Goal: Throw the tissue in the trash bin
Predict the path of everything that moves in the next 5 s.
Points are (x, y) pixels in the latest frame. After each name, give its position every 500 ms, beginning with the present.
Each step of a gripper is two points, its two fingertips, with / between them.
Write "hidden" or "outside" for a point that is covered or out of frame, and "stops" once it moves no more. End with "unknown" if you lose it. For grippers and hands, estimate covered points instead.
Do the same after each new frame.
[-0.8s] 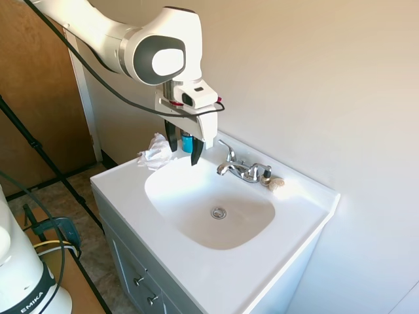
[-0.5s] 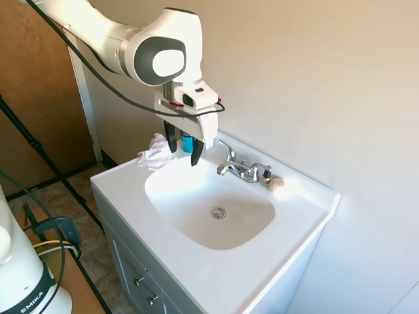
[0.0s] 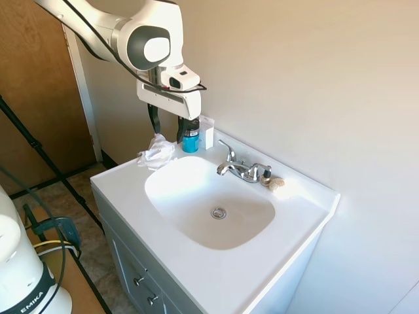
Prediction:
crumpled white tissue: (157, 153) (157, 153) (157, 153) (157, 153) (157, 154) (157, 154) (149, 145) (138, 141) (131, 142) (128, 157) (127, 171)
robot gripper with black fingers: (158, 133)/(179, 143) (146, 138)/(165, 148) (142, 146)/(160, 154) (143, 151)/(159, 159) (146, 152)/(155, 159) (150, 154)/(153, 157) (141, 144)/(144, 147) (129, 140)/(132, 143) (123, 142)/(126, 144) (121, 144)/(125, 146) (120, 145)/(126, 147)

